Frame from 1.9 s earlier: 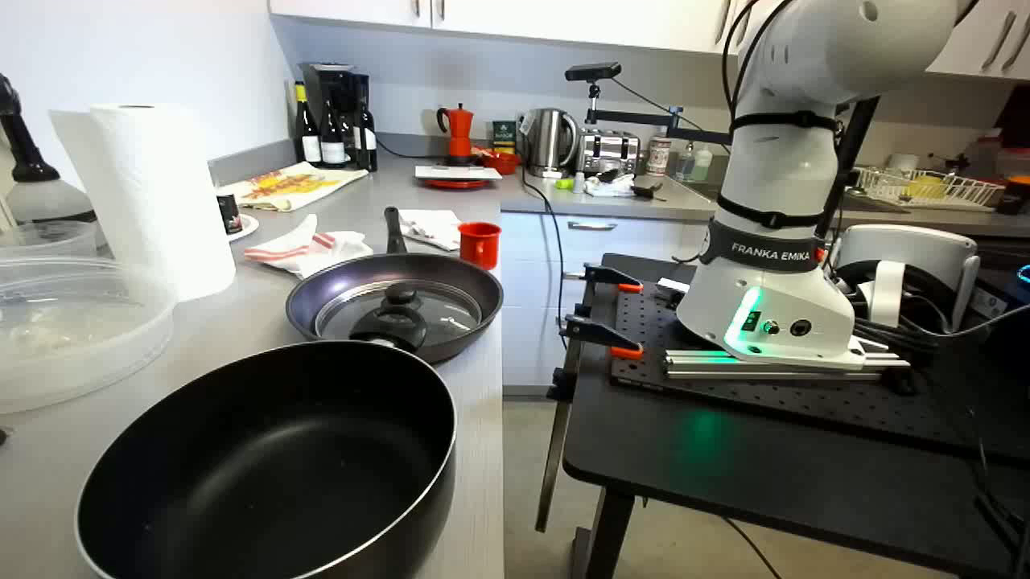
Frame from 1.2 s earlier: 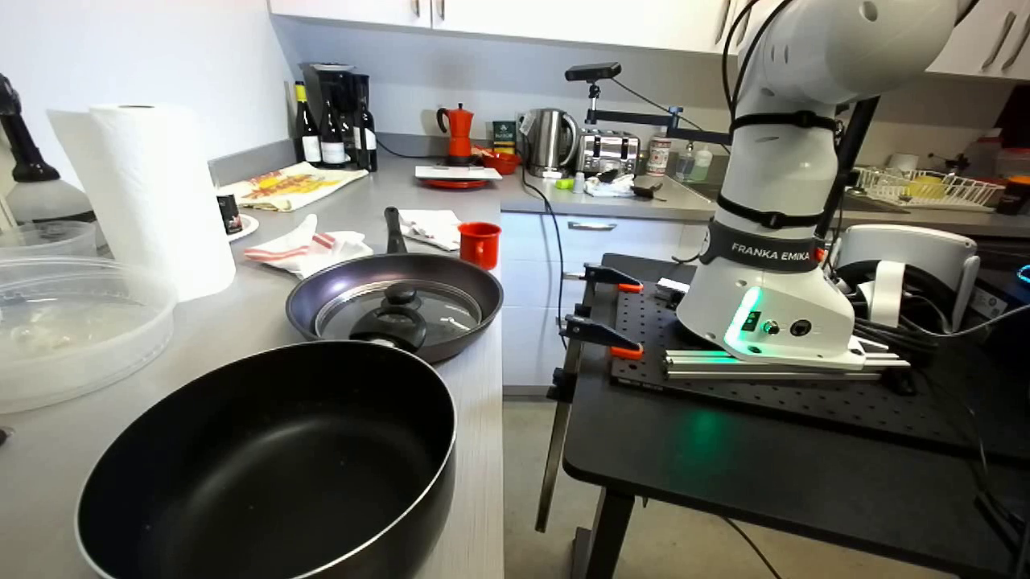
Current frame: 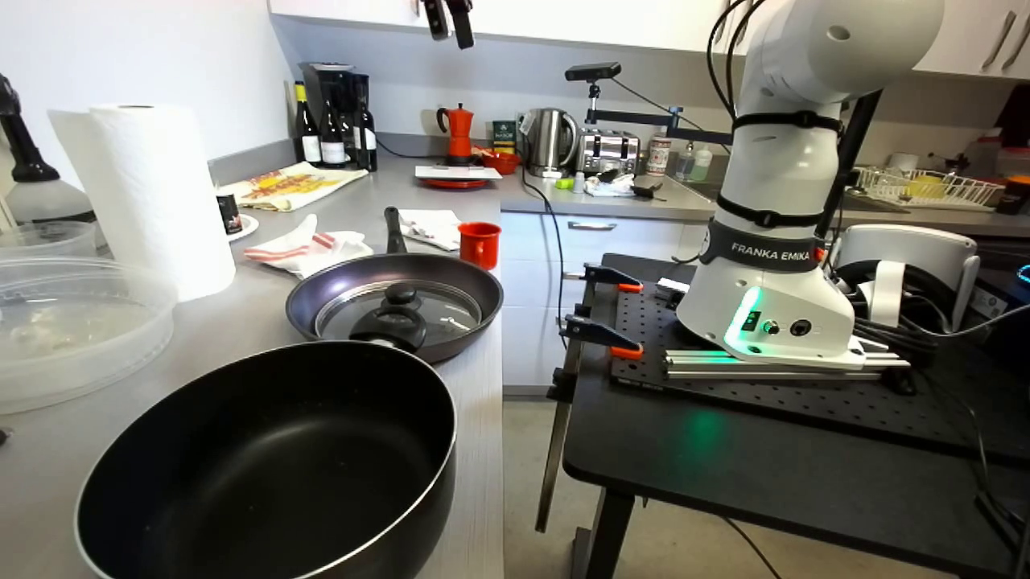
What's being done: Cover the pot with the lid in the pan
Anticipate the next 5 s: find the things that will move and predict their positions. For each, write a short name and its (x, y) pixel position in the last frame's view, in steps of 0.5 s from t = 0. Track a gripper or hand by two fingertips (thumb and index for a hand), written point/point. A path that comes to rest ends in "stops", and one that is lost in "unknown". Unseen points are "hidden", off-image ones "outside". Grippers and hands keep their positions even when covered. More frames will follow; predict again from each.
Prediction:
gripper: (468, 48)/(446, 43) (425, 99)/(400, 101) (412, 147)/(387, 154) (402, 190)/(377, 201) (405, 228)/(380, 242) (409, 256)/(384, 273) (412, 273)/(388, 292) (413, 281)/(390, 301) (408, 292)/(395, 303) (406, 292)/(394, 303) (402, 280)/(390, 291)

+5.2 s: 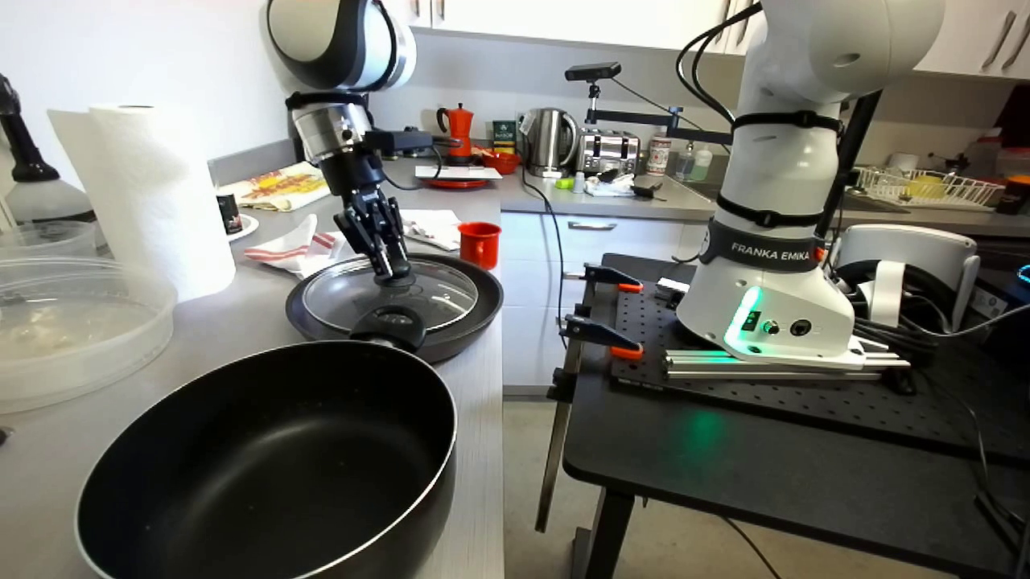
glass lid with black knob: (389, 296) (387, 263) (385, 228) (382, 189) (380, 179) (378, 194) (376, 210) (376, 216) (378, 218) (377, 240) (362, 288)
operator's hand: outside outside outside outside outside outside outside outside (953, 93)/(935, 106) (978, 95)/(956, 109) (1007, 98)/(983, 112)
gripper: (402, 267)/(389, 277) (401, 233)/(387, 241) (400, 203)/(386, 209) (399, 154)/(385, 159) (395, 136)/(385, 142) (387, 140)/(383, 151) (383, 162)/(387, 178) (382, 169)/(389, 188) (383, 171)/(391, 190) (381, 193)/(393, 211) (365, 235)/(382, 255)

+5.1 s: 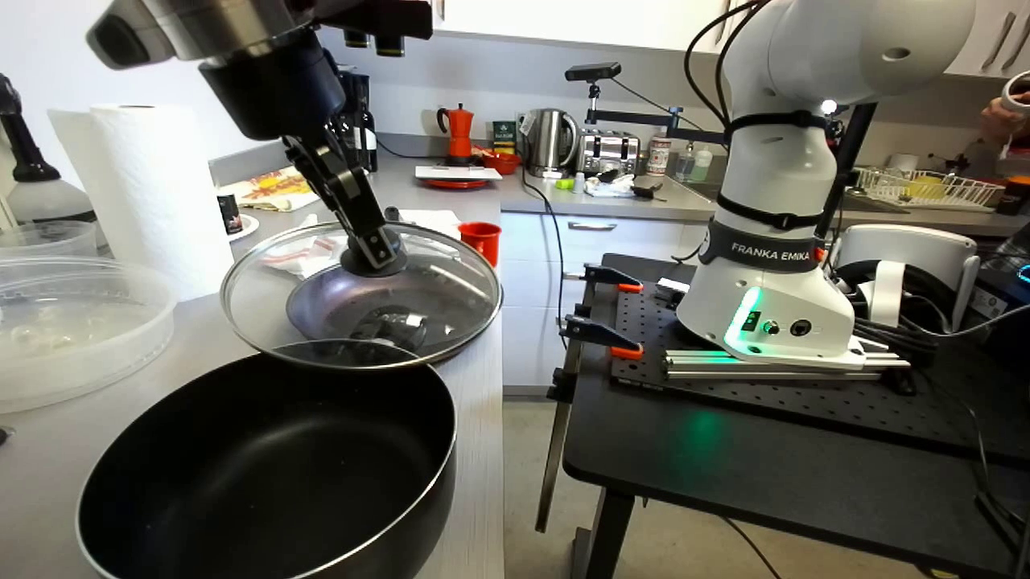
glass lid with black knob: (360, 294) (327, 342) (293, 388) (263, 418) (234, 441) (227, 445) (227, 442) (232, 437) (253, 451) (267, 457) (267, 457)
operator's hand: (1011, 98)/(987, 113) (1019, 111)/(994, 125) (1023, 113)/(1000, 125) (1024, 109)/(1002, 121) (1025, 104)/(1004, 118) (1023, 102)/(1001, 117) (1020, 102)/(998, 116) (1024, 110)/(1003, 123) (1025, 118)/(1002, 129) stops
gripper: (363, 241)/(381, 261) (332, 281)/(354, 304) (301, 322)/(324, 348) (268, 342)/(294, 370) (247, 358)/(276, 388) (244, 366)/(275, 394) (245, 360)/(274, 386) (250, 351)/(276, 373) (267, 367)/(294, 390) (278, 374)/(306, 396) (281, 374)/(310, 397)

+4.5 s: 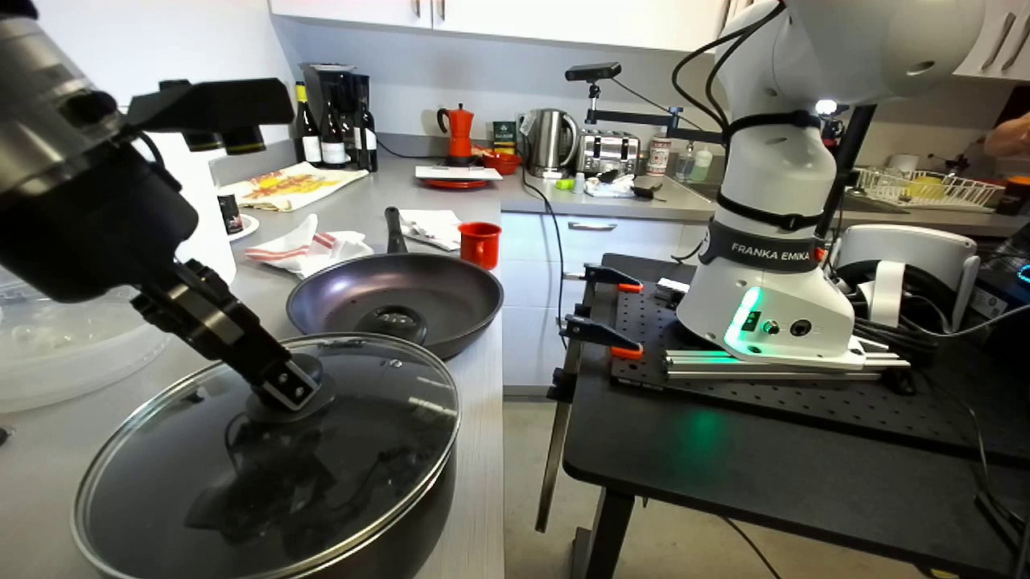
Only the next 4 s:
gripper: (277, 374)/(305, 396) (281, 374)/(310, 397) (276, 375)/(306, 397) (275, 375)/(305, 398) (271, 377)/(302, 400) (262, 383)/(293, 406) (262, 382)/(293, 406) (234, 359)/(292, 404) (230, 355)/(288, 401)

